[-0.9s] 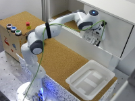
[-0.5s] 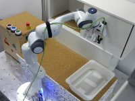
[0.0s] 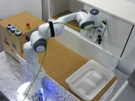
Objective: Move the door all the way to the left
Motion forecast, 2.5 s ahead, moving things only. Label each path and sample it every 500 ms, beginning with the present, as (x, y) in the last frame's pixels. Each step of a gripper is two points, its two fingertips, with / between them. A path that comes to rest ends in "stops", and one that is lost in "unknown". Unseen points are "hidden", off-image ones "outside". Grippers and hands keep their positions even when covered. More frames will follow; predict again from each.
white sliding cabinet door: (104, 31) (104, 31) (104, 31) (104, 31) (101, 29) (97, 27)
gripper: (102, 37)/(95, 33) (103, 37)/(96, 33) (103, 36)/(97, 33) (101, 34)/(99, 33) (98, 33)/(96, 32) (94, 31)/(91, 30)

